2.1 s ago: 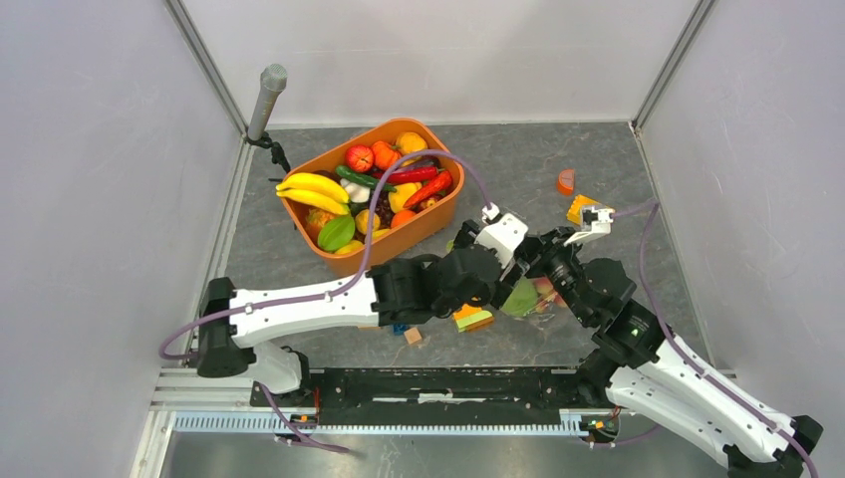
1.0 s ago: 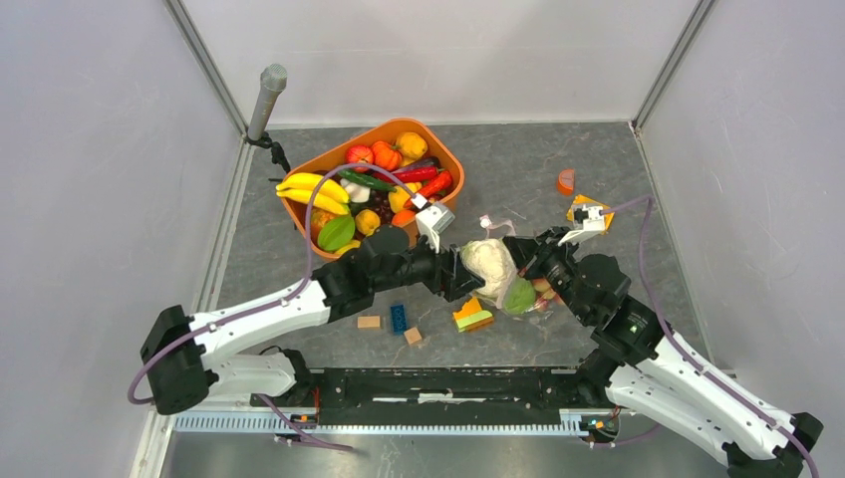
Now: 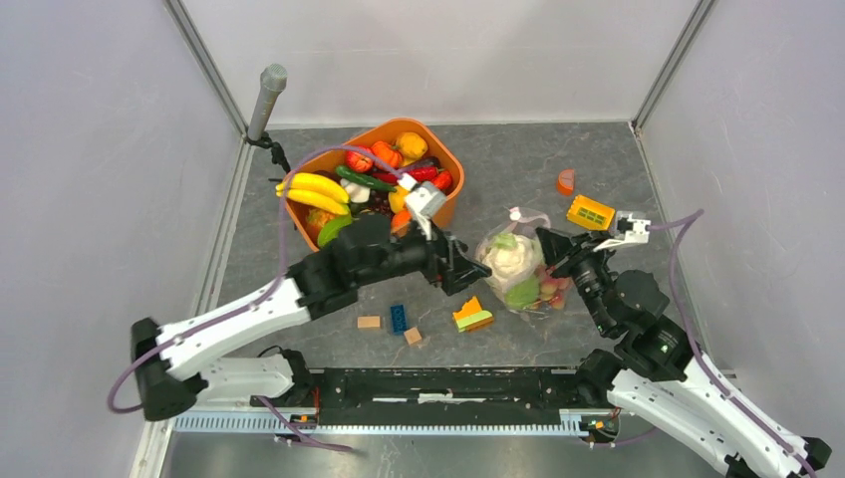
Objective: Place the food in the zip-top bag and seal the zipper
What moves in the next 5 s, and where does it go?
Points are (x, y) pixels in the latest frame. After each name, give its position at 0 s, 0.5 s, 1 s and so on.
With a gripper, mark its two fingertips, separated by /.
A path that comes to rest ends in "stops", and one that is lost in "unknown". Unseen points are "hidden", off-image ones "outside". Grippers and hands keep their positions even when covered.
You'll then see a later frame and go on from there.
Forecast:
clear zip-top bag: (520, 264) (510, 264) (508, 269) (506, 271) (503, 271) (503, 271) (501, 271) (501, 272) (509, 273) (512, 267) (502, 253)
white cauliflower: (510, 257) (502, 260) (500, 273) (497, 276) (493, 275) (491, 273) (491, 265) (495, 267) (498, 269) (507, 260) (506, 250)
green cabbage: (522, 290) (510, 290) (503, 290) (505, 292) (508, 293) (507, 293) (502, 294) (500, 298) (509, 297) (506, 293) (482, 291)
reddish lychee bunch: (551, 288) (537, 280) (529, 275) (528, 276) (527, 277) (527, 277) (528, 282) (526, 289) (535, 285) (534, 286) (510, 283)
robot's left gripper: (469, 248)/(491, 270) (466, 253)/(492, 270) (457, 262)/(478, 277) (454, 271)/(476, 288) (455, 282)/(475, 293) (467, 290)/(467, 290) (451, 269)/(451, 269) (461, 262)/(462, 263) (457, 273)/(470, 281) (461, 257)/(461, 257) (478, 217)/(478, 217)
robot's right gripper: (539, 226)/(539, 226) (522, 223)/(522, 223) (527, 224)/(527, 224) (518, 226)/(518, 226) (509, 225)/(509, 225) (509, 225)/(509, 225) (524, 229)/(524, 229) (533, 228)/(533, 228) (530, 228)/(530, 228) (548, 229)/(548, 229) (547, 226)/(547, 226)

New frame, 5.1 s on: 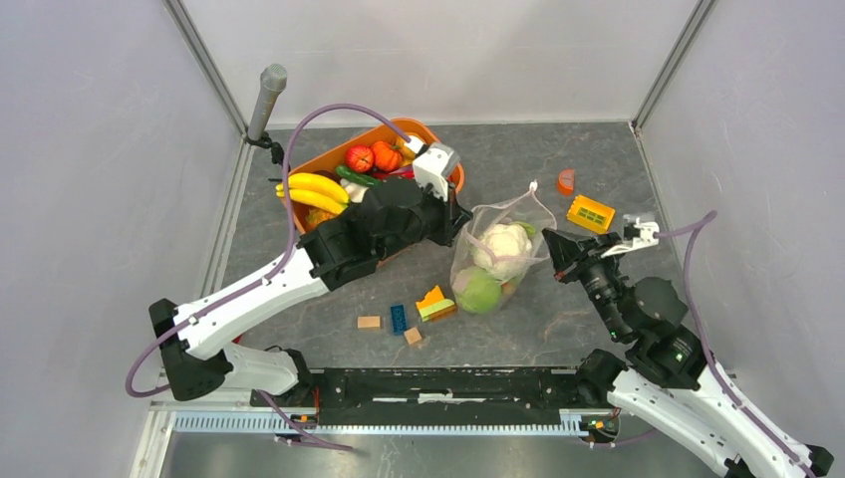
clear zip-top bag: (500, 251) (510, 258) (511, 265) stops
white cauliflower: (506, 248) (518, 254) (516, 259) stops
green cabbage: (478, 290) (499, 297) (504, 304) stops
reddish lychee bunch: (506, 283) (529, 290) (537, 295) stops
red apple: (359, 158) (359, 158) (359, 158) (359, 158) (359, 158) (359, 158) hidden hidden hidden hidden (397, 170)
green cucumber: (364, 180) (364, 180) (364, 180) (364, 180) (364, 180) (364, 180) (364, 180) (366, 180) (368, 181) (373, 195) (375, 198)
robot's left gripper: (471, 212)/(471, 212) (464, 222)/(464, 222) (431, 222)/(459, 233) (389, 209)/(428, 217) (341, 201)/(381, 198) (325, 179)/(361, 170) (346, 155)/(380, 155) (346, 165)/(376, 166) (348, 163)/(370, 164) (358, 165)/(380, 166) (391, 175)/(409, 180)
robot's right gripper: (546, 226)/(546, 226) (528, 218)/(528, 218) (517, 226)/(517, 226) (525, 223)/(525, 223) (532, 226)/(532, 226) (534, 225)/(534, 225) (527, 221)/(527, 221) (524, 220)/(524, 220) (524, 221)/(524, 221) (521, 221)/(521, 221) (516, 221)/(516, 221)

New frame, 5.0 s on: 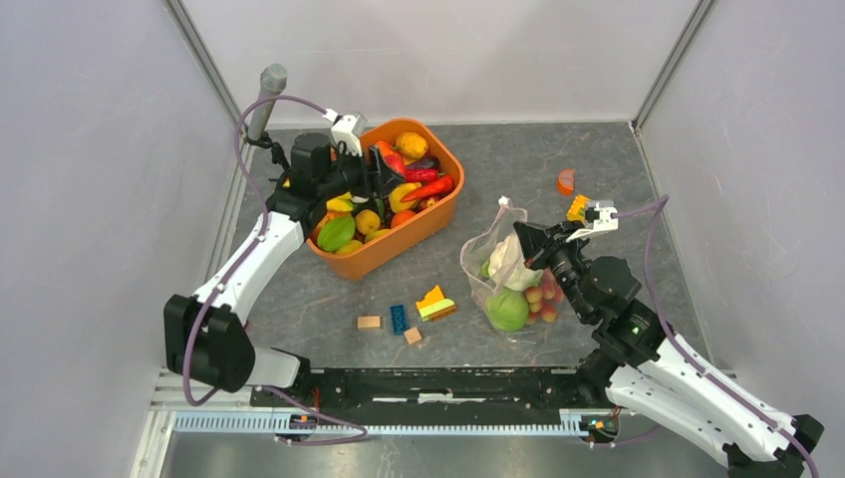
clear zip-top bag: (511, 271) (510, 271) (510, 271) (510, 271) (511, 271) (510, 271) (494, 271) (490, 271) stops
white cauliflower: (511, 261) (511, 262) (512, 263) (512, 263) (513, 264) (513, 263) (498, 259) (494, 258) (491, 259) (486, 257) (485, 256)
green cabbage: (507, 309) (507, 309) (507, 309) (506, 308) (506, 308) (505, 308) (497, 309) (495, 309) stops
reddish lychee bunch: (541, 298) (541, 298) (541, 298) (541, 298) (541, 298) (539, 298) (525, 292) (521, 290) stops
red apple: (391, 165) (453, 213) (485, 243) (478, 231) (481, 246) (483, 270) (471, 278) (467, 280) stops
robot's left gripper: (384, 175)/(403, 179) (448, 209)/(459, 227) (478, 242)/(484, 264) (469, 229)/(484, 247) (477, 242)/(489, 262) (467, 239)/(481, 271) (434, 204)/(459, 238) (393, 182)/(426, 195) (376, 167)/(411, 170) (376, 154)/(409, 153) (369, 155)/(400, 150)

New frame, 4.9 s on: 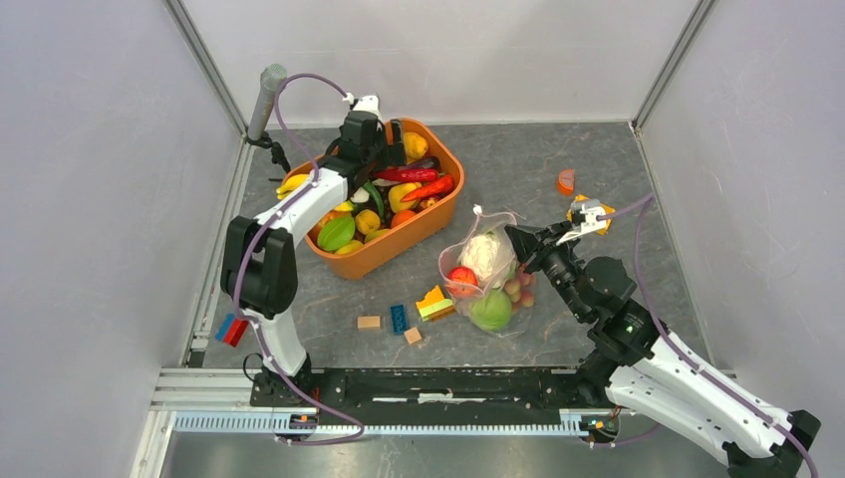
clear zip-top bag: (486, 272) (487, 272) (488, 272) (488, 272) (486, 272) (485, 272) (485, 272) (486, 273) (487, 273) (513, 263) (504, 268)
white cauliflower: (485, 256) (486, 256) (488, 256) (490, 256) (485, 258) (486, 258) (487, 259) (488, 258) (491, 259) (519, 247) (507, 252)
green cabbage: (490, 310) (491, 310) (492, 310) (492, 310) (490, 310) (491, 310) (491, 310) (492, 310) (494, 311) (518, 298) (520, 302)
reddish lychee bunch: (518, 289) (518, 289) (519, 289) (520, 289) (518, 289) (518, 289) (519, 289) (520, 290) (519, 290) (538, 279) (538, 281)
red apple: (461, 283) (462, 282) (464, 282) (465, 283) (461, 283) (461, 283) (460, 284) (460, 285) (461, 285) (491, 272) (478, 277)
small orange pumpkin: hidden hidden hidden (394, 161) (412, 179) (437, 214) (463, 247) (472, 268) (470, 276) (501, 269) (485, 272)
robot's left gripper: (370, 154)/(402, 151) (375, 158)/(397, 153) (373, 163)/(395, 158) (381, 162)/(402, 161) (398, 170)/(416, 174) (427, 195)/(440, 208) (454, 239)/(464, 260) (452, 230)/(470, 262) (443, 222)/(463, 254) (413, 200)/(444, 229) (394, 196)/(429, 216)
robot's right gripper: (510, 224)/(510, 224) (510, 224)/(510, 224) (513, 224)/(513, 224) (512, 225)/(512, 225) (507, 226)/(507, 226) (503, 226)/(503, 226) (501, 226)/(501, 226) (503, 227)/(503, 227) (496, 230)/(496, 230) (541, 218)/(541, 218) (522, 212)/(522, 212)

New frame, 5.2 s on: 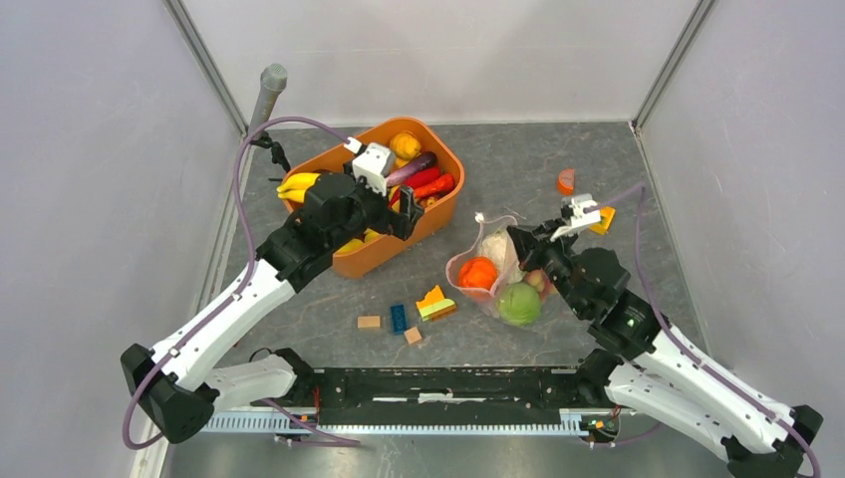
yellow lemon: (405, 145) (405, 145) (405, 145) hidden hidden hidden hidden hidden (404, 200) (395, 202) (393, 208)
robot's left gripper: (386, 192)/(421, 208) (383, 177)/(418, 187) (388, 135)/(423, 140) (388, 145)/(421, 145) (391, 146)/(420, 145) (390, 151)/(413, 150) (379, 160)/(402, 158) (387, 177)/(409, 179) (394, 201)/(419, 207) (396, 204)/(413, 208) (387, 191)/(405, 196)
robot's right gripper: (512, 224)/(512, 224) (518, 219)/(518, 219) (509, 220)/(509, 220) (506, 220)/(506, 220) (503, 221)/(503, 221) (505, 221)/(505, 221) (504, 221)/(504, 221) (500, 223)/(500, 223) (493, 224)/(493, 224) stops

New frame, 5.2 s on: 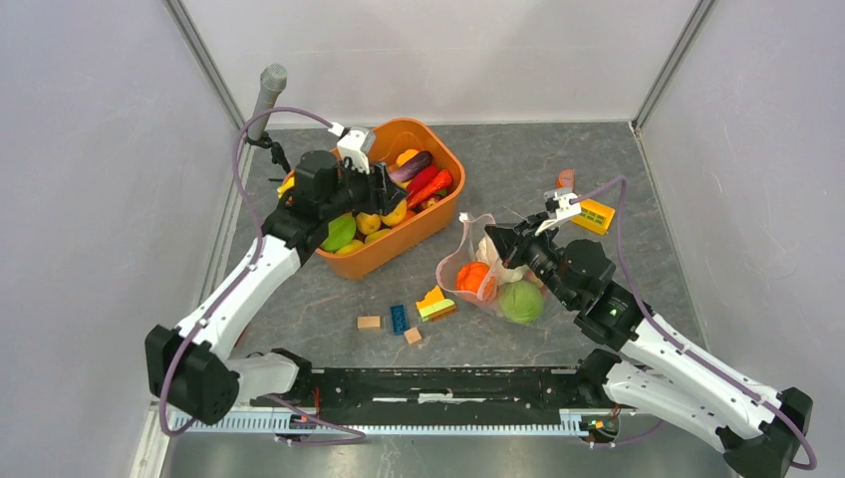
green cabbage: (520, 301) (520, 301) (522, 301) (522, 301) (523, 301) (526, 301) (517, 300) (498, 297) (479, 295) (479, 298) (485, 302)
reddish lychee bunch: (533, 279) (533, 279) (533, 279) (533, 279) (536, 279) (540, 279) (536, 281) (522, 284) (509, 287) (511, 289) (518, 292)
red apple: (479, 285) (479, 285) (479, 285) (479, 285) (481, 287) (485, 286) (483, 280) (475, 272) (467, 263) (468, 264) (472, 270)
small orange pumpkin: (475, 279) (475, 279) (475, 279) (475, 281) (476, 280) (482, 276) (485, 271) (482, 263) stops
yellow lemon: (392, 210) (430, 237) (464, 254) (482, 262) (494, 252) (505, 245) (510, 244) (511, 242) (512, 241) (512, 237) (511, 232)
robot's left gripper: (390, 187)/(407, 192) (434, 218)/(445, 230) (463, 228)/(476, 238) (479, 241)/(495, 249) (488, 239)/(511, 250) (487, 235)/(515, 254) (464, 223)/(494, 247) (463, 250)/(473, 259) (471, 225)/(471, 225) (506, 220)/(506, 220) (497, 220)/(502, 226)
robot's right gripper: (488, 224)/(488, 224) (488, 223)/(488, 223) (488, 224)/(488, 224) (489, 225)/(489, 225) (496, 223)/(496, 223) (512, 220)/(512, 220) (517, 221)/(517, 221) (515, 223)/(515, 223) (512, 227)/(512, 227) (522, 220)/(522, 220) (523, 223)/(523, 223)

